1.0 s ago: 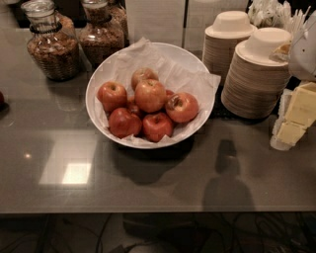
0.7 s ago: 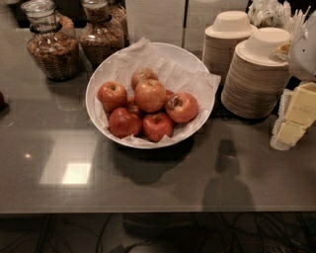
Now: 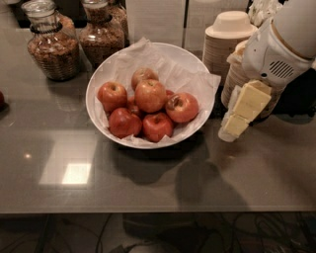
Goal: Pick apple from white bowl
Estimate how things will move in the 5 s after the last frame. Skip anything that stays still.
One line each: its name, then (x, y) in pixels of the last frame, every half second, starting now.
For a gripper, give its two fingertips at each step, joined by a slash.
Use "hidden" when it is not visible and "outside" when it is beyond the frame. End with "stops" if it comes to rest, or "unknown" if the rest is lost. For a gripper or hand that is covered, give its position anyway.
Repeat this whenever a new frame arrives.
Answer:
robot gripper with yellow fingers: (226, 138)/(230, 60) (203, 132)/(209, 60) (202, 132)/(209, 61) (174, 118)/(193, 55) (157, 108)/(182, 55) (147, 106)/(174, 58) (139, 111)/(166, 64) (135, 113)/(160, 67) (134, 113)/(159, 70) (137, 105)/(152, 81) (136, 103)/(151, 81)

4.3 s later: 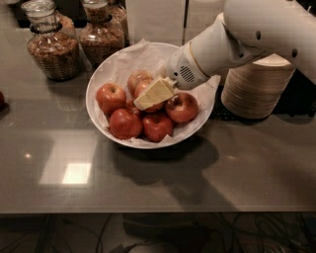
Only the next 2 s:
red-yellow apple: (150, 95) (149, 95) (148, 94) (148, 84) (148, 56)
robot gripper with yellow fingers: (137, 105)/(153, 81) (137, 104)/(151, 81) (136, 102)/(150, 81) (135, 92)/(149, 71) (135, 66)/(148, 41)

